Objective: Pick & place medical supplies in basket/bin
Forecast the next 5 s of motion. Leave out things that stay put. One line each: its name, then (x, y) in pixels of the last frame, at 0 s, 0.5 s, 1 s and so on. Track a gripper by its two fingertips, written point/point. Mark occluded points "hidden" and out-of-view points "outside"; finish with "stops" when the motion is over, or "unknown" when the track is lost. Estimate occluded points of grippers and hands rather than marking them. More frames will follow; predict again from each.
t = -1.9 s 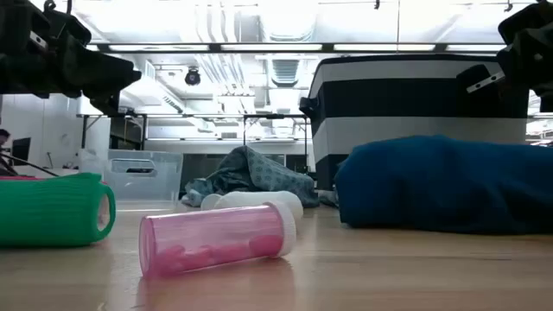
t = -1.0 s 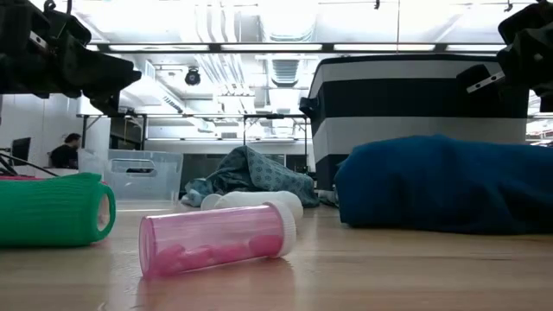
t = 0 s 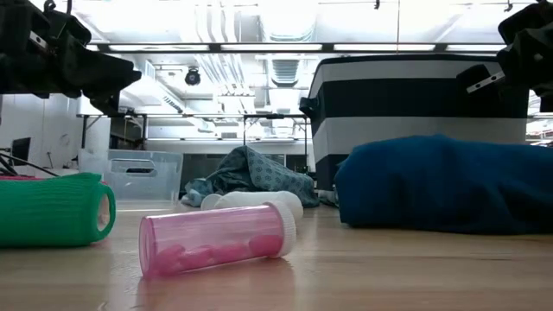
robot's left gripper: (140, 77)/(132, 69) (140, 77)/(132, 69) (140, 77)/(132, 69) (140, 77)/(132, 69) (140, 77)/(132, 69) (140, 77)/(132, 69) (140, 77)/(132, 69) (140, 77)/(132, 69) (140, 77)/(132, 70) (140, 71)/(132, 63) (140, 57)/(132, 50)

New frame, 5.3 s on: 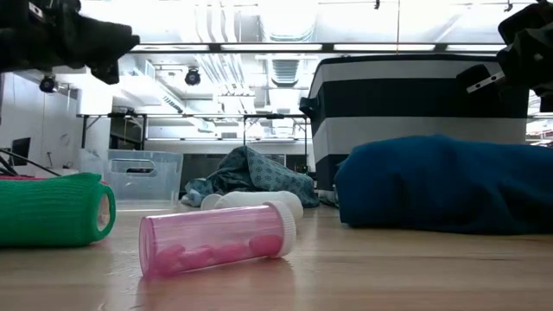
robot's left gripper: (139, 40)/(131, 31) (157, 37)/(150, 29) (183, 17)/(175, 7) outside outside outside outside outside (278, 58)/(282, 40) (281, 121)/(291, 103) (261, 149)/(282, 121)

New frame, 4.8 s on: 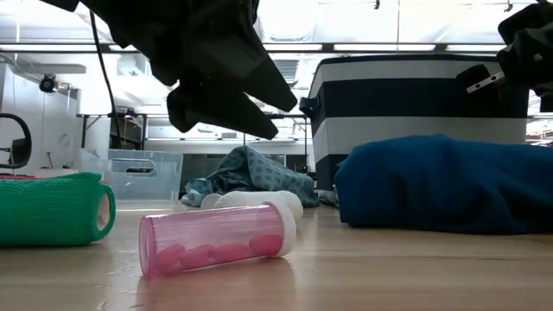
white gauze roll: (259, 207) (259, 207) (259, 207) (259, 207) (259, 207) (260, 208) (262, 208) (264, 207) (269, 168) (248, 105) (202, 67)
robot's left gripper: (275, 133)/(292, 105) (247, 163)/(275, 133) (247, 163)/(278, 128) (248, 208)/(284, 185) (243, 216)/(275, 201) (244, 218)/(265, 208) (247, 216)/(259, 211) (251, 214)/(261, 209) (257, 172)/(267, 163) (239, 110)/(248, 100) (195, 73)/(201, 65)

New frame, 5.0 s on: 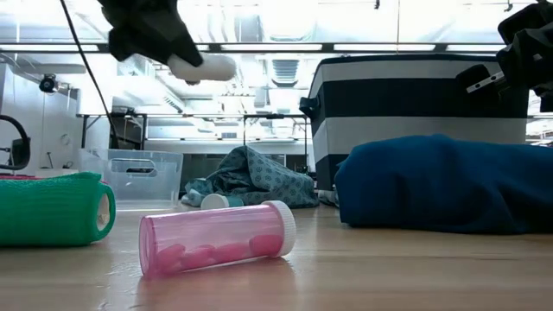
white gauze roll: (202, 67) (169, 85) (148, 122) (134, 155) (129, 170) (128, 177) (127, 186) (125, 194) stops
robot's left gripper: (195, 73)/(201, 65) (160, 80)/(165, 77) (142, 115)/(149, 117) (123, 157)/(130, 160) (120, 171)/(127, 173) (123, 171)/(130, 173) (124, 171)/(132, 173) (123, 170)/(137, 174) (121, 170)/(138, 174) (128, 158)/(144, 162) (137, 132)/(151, 133)

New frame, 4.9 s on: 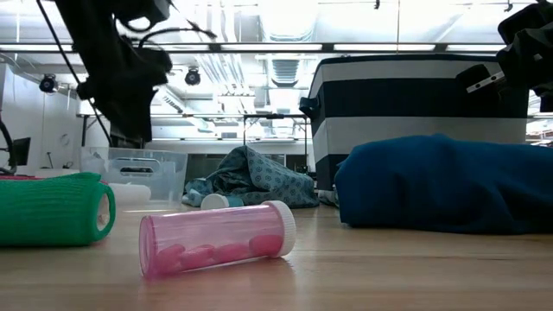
robot's left gripper: (135, 138)/(149, 141) (138, 103)/(150, 94) (104, 86)/(109, 65) (85, 91)/(89, 68) (80, 121)/(83, 100) (63, 154)/(59, 143) (60, 170)/(54, 167) (66, 170)/(62, 168) (61, 185)/(59, 184) (53, 210)/(51, 210) (46, 218)/(45, 218)

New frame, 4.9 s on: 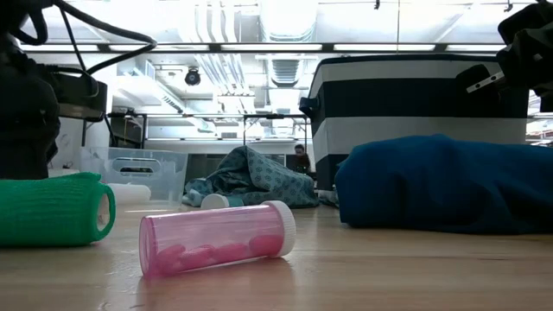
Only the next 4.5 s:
red bandage roll: (36, 206) (36, 206) (48, 167) (67, 128) (113, 98) (135, 109) (138, 120) (139, 133) (138, 149) (135, 165)
robot's left gripper: (48, 218)/(47, 218) (44, 219)/(43, 219) (46, 214)/(45, 212) (88, 144)/(86, 136) (131, 112)/(136, 110) (141, 123)/(150, 124) (144, 126)/(153, 130) (135, 141)/(143, 147) (135, 161)/(144, 166) (130, 177)/(139, 182)

